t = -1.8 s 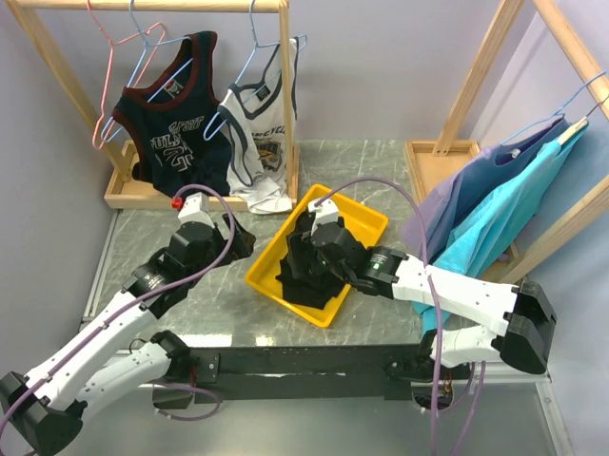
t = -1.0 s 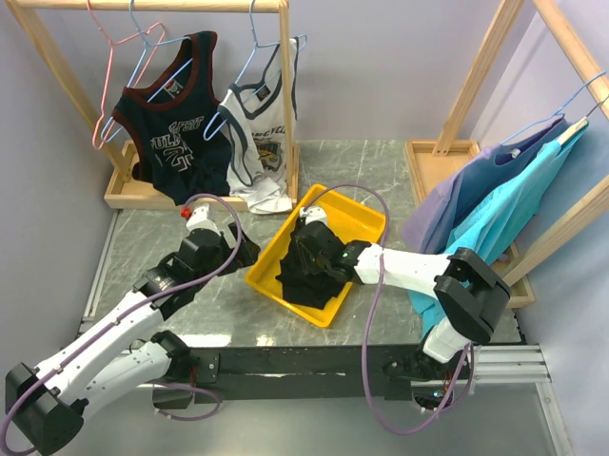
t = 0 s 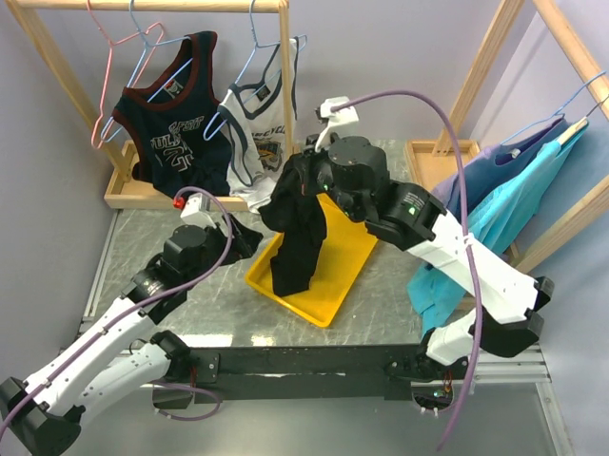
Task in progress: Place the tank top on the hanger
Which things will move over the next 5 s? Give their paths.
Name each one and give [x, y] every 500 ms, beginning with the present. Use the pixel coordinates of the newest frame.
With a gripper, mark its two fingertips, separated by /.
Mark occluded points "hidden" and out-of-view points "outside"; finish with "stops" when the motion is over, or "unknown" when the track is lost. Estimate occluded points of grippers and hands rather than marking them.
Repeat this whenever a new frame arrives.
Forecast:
black tank top: [296, 222] [308, 262] [308, 262] [308, 262] [308, 260] [305, 253] [311, 189] [276, 208] [259, 219] stops
robot's left gripper: [237, 240]/[260, 234] [261, 251]/[272, 251] [268, 264]/[280, 264] [286, 287]/[300, 290] [304, 292]/[310, 294] [295, 231]/[295, 231] [245, 128]/[245, 128] [229, 107]/[229, 107] [240, 110]/[240, 110] [254, 116]/[254, 116] [255, 118]/[255, 118]
robot's right gripper: [296, 161]/[296, 161] [329, 259]/[346, 255] [329, 267]/[346, 264] [342, 272]/[342, 272] [340, 254]/[340, 254] [335, 227]/[335, 227] [342, 108]/[342, 108] [334, 136]/[339, 135] [279, 238]/[292, 233] [249, 215]/[261, 214] [245, 212]/[259, 214]

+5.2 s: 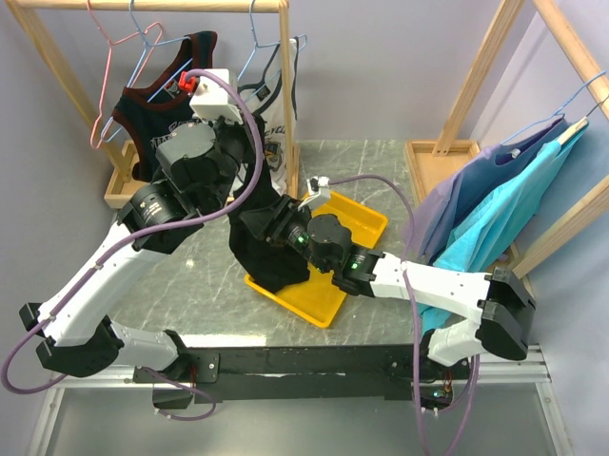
black tank top: [262, 220] [262, 220] [273, 209] [317, 176] [302, 219] [292, 247] [287, 250] stops
robot's left gripper: [255, 118]/[255, 118] [255, 117]/[255, 117] [217, 117]/[217, 117] [216, 67]/[216, 67] [230, 184]/[230, 184] [240, 261]/[240, 261] [238, 260]/[245, 258] [215, 235]/[240, 230] [122, 84]/[154, 67] [67, 75]/[90, 62] [86, 75]/[104, 68]
robot's right gripper: [241, 213]/[255, 216] [234, 208]/[248, 212] [278, 197]/[278, 197] [338, 87]/[338, 87] [320, 225]/[320, 225] [320, 292]/[320, 292] [317, 282]/[333, 282] [309, 256]/[327, 254] [306, 245]/[324, 243] [305, 248]/[324, 245] [300, 255]/[318, 251]

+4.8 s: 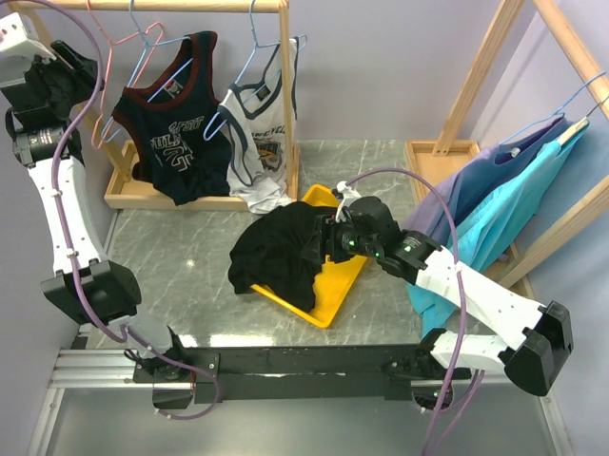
pink wire hanger: [120, 69] [120, 69] [125, 68] [134, 67] [171, 63] [174, 62] [129, 68] [123, 68] [183, 88] [250, 145] [257, 188]
navy tank top with maroon trim: [177, 128] [177, 128] [179, 128] [184, 127] [197, 129] stops
blue wire hanger: [148, 70] [149, 70] [151, 69] [158, 68] [182, 67] [193, 68] stops
robot's left gripper: [77, 71]/[98, 63] [99, 86]/[115, 80] [122, 84]/[128, 83] [140, 83]/[141, 83] [176, 77]/[176, 77] [177, 81]/[177, 81] [137, 76]/[138, 76] [135, 80]/[136, 80] [176, 115]/[176, 115] [259, 171]/[259, 171] [252, 203]/[252, 203]
robot's right gripper: [301, 254]/[319, 250] [299, 255]/[318, 251] [299, 256]/[317, 252] [302, 257]/[320, 253] [305, 257]/[323, 253] [305, 258]/[324, 253] [305, 258]/[324, 253] [308, 255]/[328, 251] [302, 262]/[321, 258] [299, 285]/[313, 281] [315, 261]/[315, 261]

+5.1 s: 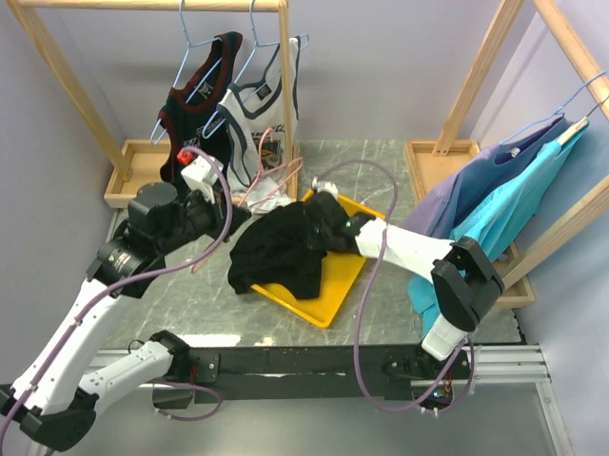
pink wire hanger: [253, 198] [245, 216] [241, 231] [237, 252] [238, 261] [245, 266] [261, 263] [277, 254] [289, 244] [295, 243] [299, 243]
robot's left gripper: [250, 212]/[250, 213] [245, 234]/[245, 234] [240, 244]/[240, 244] [235, 264]/[236, 264] [237, 272]/[237, 272] [243, 280]/[243, 280] [258, 279]/[258, 279] [274, 276]/[274, 276] [290, 258]/[290, 258] [297, 256]/[297, 256] [299, 259]/[299, 259]
robot's right gripper: [312, 239]/[312, 239] [309, 226]/[321, 225] [296, 264]/[309, 261] [297, 272]/[303, 271] [312, 265]/[312, 265] [314, 252]/[314, 252] [312, 250]/[312, 250] [312, 245]/[312, 245] [313, 240]/[323, 239] [312, 228]/[333, 222] [300, 223]/[315, 218]

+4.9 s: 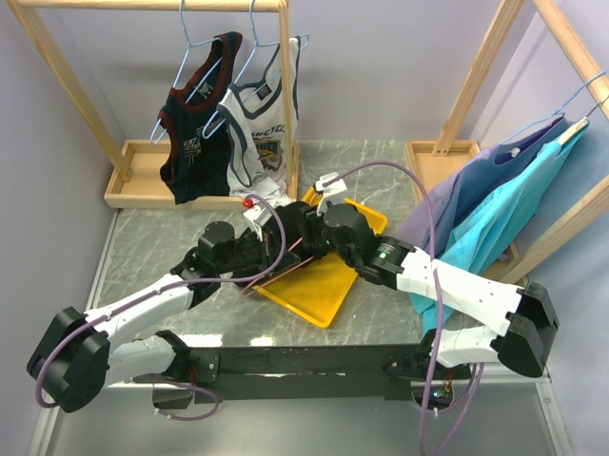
black tank top: [286, 239] [286, 239] [286, 239] [286, 239] [285, 240] [285, 239] [289, 237] [291, 235] [298, 228] [302, 225] [305, 222]
pink wire hanger: [298, 243] [304, 243] [310, 246] [308, 244] [307, 242] [306, 240] [306, 232] [306, 226] [306, 212] [305, 207] [305, 202]
robot's left gripper: [299, 258]/[299, 259] [299, 257]/[301, 259] [278, 241]/[289, 245] [240, 270]/[253, 268] [242, 276]/[255, 275] [250, 271]/[250, 270] [246, 267]/[246, 267] [247, 262]/[247, 262] [259, 242]/[259, 242] [264, 209]/[278, 207] [255, 202]/[273, 208]
robot's right gripper: [299, 224]/[317, 217] [309, 217]/[309, 216] [318, 217]/[318, 217] [319, 216]/[319, 216] [318, 214]/[318, 213] [319, 210]/[320, 210] [321, 201]/[322, 201] [325, 196]/[326, 196] [321, 178]/[321, 178] [308, 183]/[309, 183] [314, 172]/[314, 172]

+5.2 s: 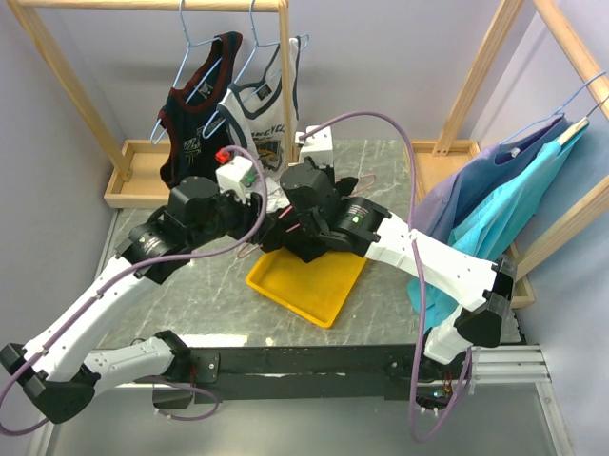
black tank top: [305, 221] [305, 221] [305, 221] [303, 219] [281, 199] [236, 159] [182, 179] [129, 200] [74, 182] [117, 198] [123, 204]
pink wire hanger: [305, 200] [305, 200] [305, 200] [297, 199] [251, 166] [172, 95] [114, 106] [49, 135] [9, 114] [101, 138] [76, 147]
robot's left gripper: [257, 213]/[274, 222] [267, 226]/[277, 233] [278, 234]/[278, 234] [273, 239]/[273, 239] [259, 234]/[259, 234] [183, 165]/[183, 166] [126, 184]/[126, 184] [74, 218]/[74, 218] [21, 181]/[21, 181] [114, 205]/[115, 205] [101, 197]/[102, 197]
robot's right gripper: [314, 171]/[315, 171] [314, 173]/[314, 173] [314, 170]/[315, 169] [289, 175]/[316, 170] [288, 185]/[327, 173] [305, 175]/[345, 169] [299, 178]/[339, 171] [288, 184]/[328, 176] [288, 185]/[327, 176] [282, 191]/[320, 180] [284, 208]/[321, 197]

